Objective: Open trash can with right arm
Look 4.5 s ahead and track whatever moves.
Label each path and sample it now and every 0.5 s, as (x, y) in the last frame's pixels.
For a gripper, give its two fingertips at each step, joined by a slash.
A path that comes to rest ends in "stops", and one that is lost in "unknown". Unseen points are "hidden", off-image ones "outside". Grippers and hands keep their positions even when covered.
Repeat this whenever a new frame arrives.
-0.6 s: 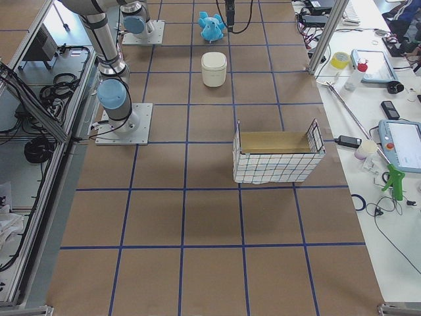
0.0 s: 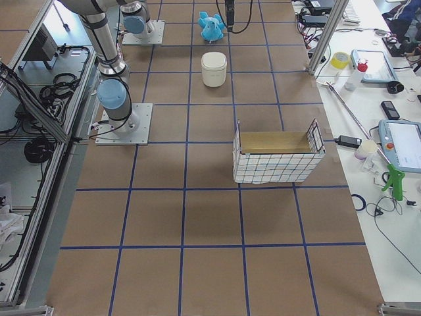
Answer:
robot gripper: (230, 32)/(230, 30) (223, 34)/(223, 33) (217, 37)/(217, 36) (215, 45)/(215, 44) (213, 53)/(213, 52) (212, 61)/(212, 60) (213, 56)/(213, 54) (215, 50)/(215, 49) (224, 48)/(224, 46) (232, 45)/(232, 44)

